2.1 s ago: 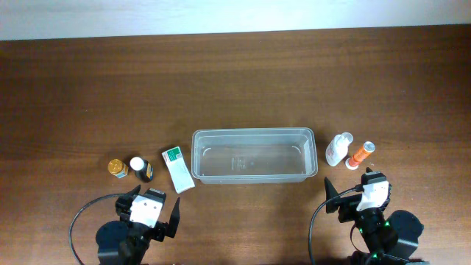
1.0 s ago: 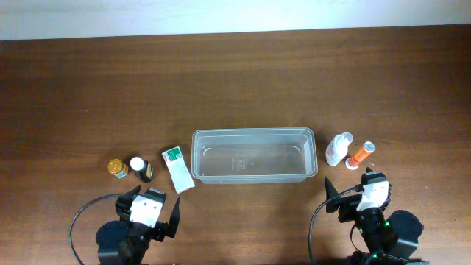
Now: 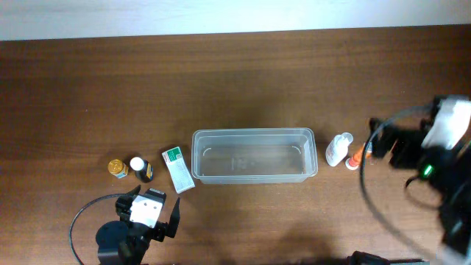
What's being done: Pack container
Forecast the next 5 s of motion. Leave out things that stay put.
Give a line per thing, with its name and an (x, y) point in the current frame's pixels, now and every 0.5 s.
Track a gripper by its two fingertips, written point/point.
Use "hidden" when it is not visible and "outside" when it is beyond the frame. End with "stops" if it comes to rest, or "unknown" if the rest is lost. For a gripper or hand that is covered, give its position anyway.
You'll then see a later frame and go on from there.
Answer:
white plastic bottle: (339, 149) (339, 149) (339, 149) (339, 149) (333, 148) (318, 145) (304, 142) (294, 140) stops
robot's right gripper: (373, 118)/(417, 122) (333, 115)/(368, 121) (331, 132)/(358, 136) (334, 139)/(349, 141) (339, 142)/(345, 143) (336, 130)/(340, 131) (304, 135)/(308, 135) (290, 131)/(294, 131) (288, 134)/(292, 134) (294, 126)/(318, 126) (370, 134)/(401, 147)

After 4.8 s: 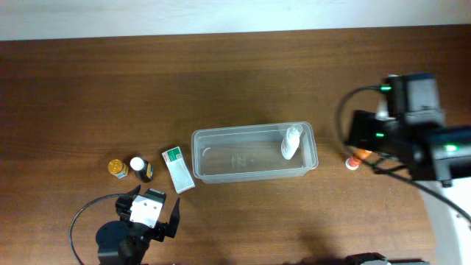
orange tube with white cap: (360, 155) (360, 155) (360, 155) (359, 155) (356, 154) (348, 151) (340, 149) (330, 149) (320, 151) (310, 152) (304, 153)
robot's right gripper: (357, 128)/(390, 137) (358, 142)/(378, 150) (353, 144)/(371, 151) (354, 144)/(370, 150) (359, 150)/(365, 152) (363, 147)/(368, 149) (345, 151)/(351, 151) (328, 147)/(334, 148) (318, 140)/(323, 141) (309, 149)/(313, 150) (305, 153)/(311, 153)

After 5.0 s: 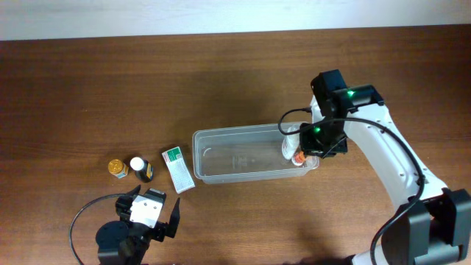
robot's left gripper: (141, 187)/(177, 199) (141, 187)/(177, 199) (141, 187)/(177, 199) (138, 178)/(175, 190) (106, 168)/(151, 169) (80, 142)/(126, 139) (85, 159)/(126, 151) (91, 174)/(127, 159) (104, 177)/(128, 166) (109, 172)/(122, 166) (104, 180)/(129, 168)
robot's right gripper: (305, 153)/(311, 153) (298, 147)/(319, 148) (365, 117)/(402, 134) (377, 117)/(414, 138) stops

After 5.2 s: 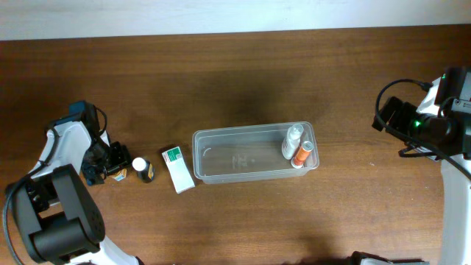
small gold-lidded jar: (117, 171) (115, 169) hidden hidden hidden hidden hidden (268, 146) stops
robot's left gripper: (105, 182)/(129, 170) (111, 177)/(124, 170) (94, 143)/(108, 136) (177, 105)/(193, 106) (254, 125)/(267, 131) (264, 143)/(276, 149) (262, 141)/(279, 150) (255, 128)/(275, 138) (156, 115)/(184, 117) (132, 135)/(156, 131) (136, 141)/(154, 138)

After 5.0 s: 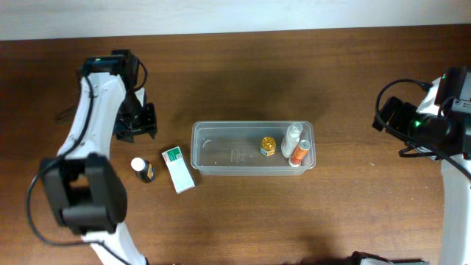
dark bottle with white cap: (143, 170) (143, 170) (143, 170) (144, 170) (144, 170) (144, 170) (143, 164) (137, 140) hidden hidden hidden
robot's left gripper: (135, 140)/(153, 137) (123, 158)/(150, 151) (127, 166)/(152, 159) (134, 166)/(146, 163) (131, 171)/(149, 166) (135, 173)/(147, 170) (136, 173)/(146, 171) (138, 126)/(149, 123) (231, 134)/(242, 137) (262, 151)/(271, 156) (271, 157)/(280, 162)

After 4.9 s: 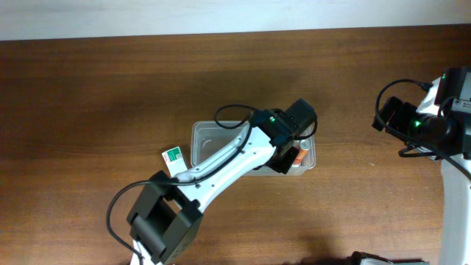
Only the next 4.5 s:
white and green box: (178, 170) (178, 170) (178, 170) (178, 170) (178, 170) (171, 176) (163, 158) (199, 109) (222, 123) (229, 149)
robot's left gripper: (271, 157)/(280, 162) (261, 153)/(279, 164) (159, 119)/(194, 120) (155, 171)/(180, 160) (161, 173)/(183, 162) (162, 176)/(179, 168) (156, 156)/(170, 151) (197, 98)/(213, 100) (226, 111)/(235, 120) (228, 116)/(235, 134)

